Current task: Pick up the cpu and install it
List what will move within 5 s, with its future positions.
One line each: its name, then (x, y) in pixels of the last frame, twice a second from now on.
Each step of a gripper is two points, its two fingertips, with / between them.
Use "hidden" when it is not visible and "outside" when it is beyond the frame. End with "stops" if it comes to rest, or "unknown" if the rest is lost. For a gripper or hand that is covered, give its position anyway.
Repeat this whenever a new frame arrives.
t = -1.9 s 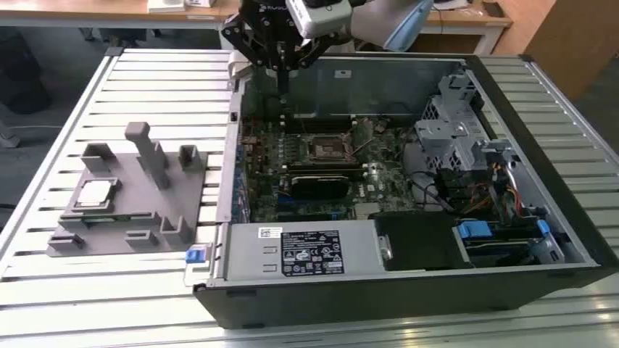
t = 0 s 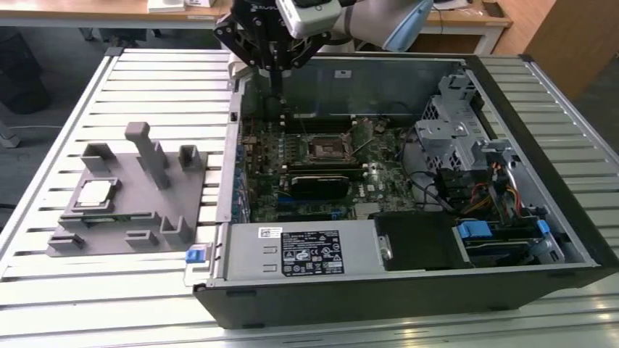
gripper: (280, 102)/(278, 101) (279, 102)/(277, 102) (278, 102)/(276, 102) (275, 102)/(273, 102) (275, 102)/(273, 102) (274, 102)/(272, 102) (266, 102)/(264, 102) (264, 102)/(262, 102) (262, 102)/(260, 102) stops

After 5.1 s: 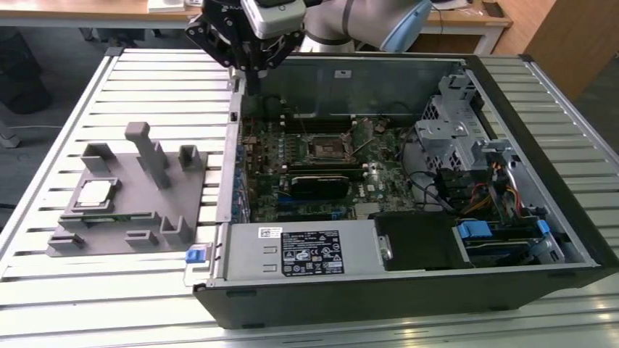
gripper: (258, 102)/(256, 102) (256, 102)/(255, 102) (255, 102)/(253, 102) (253, 102)/(251, 102) (250, 103)/(248, 103) (233, 104)/(231, 104) (226, 104)/(225, 104) (223, 104)/(221, 104) (220, 104)/(219, 104) (216, 105)/(214, 104) (214, 105)/(212, 105)

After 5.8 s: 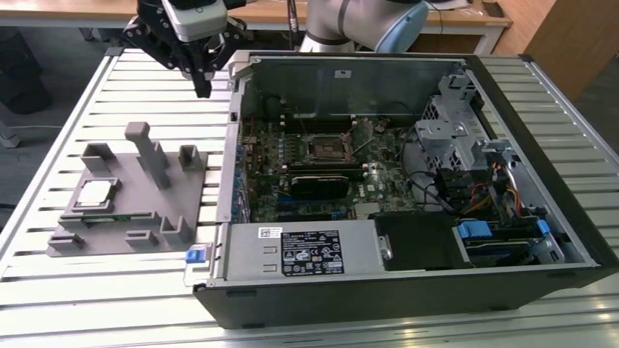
gripper: (210, 105)/(209, 105) (208, 105)/(206, 105) (205, 105)/(204, 105) (202, 105)/(201, 105) (200, 105)/(198, 105) (197, 106)/(195, 106) (194, 106)/(193, 106) (191, 106)/(190, 106) (189, 106)/(187, 106) (185, 106)/(184, 106) (180, 106)/(178, 106)

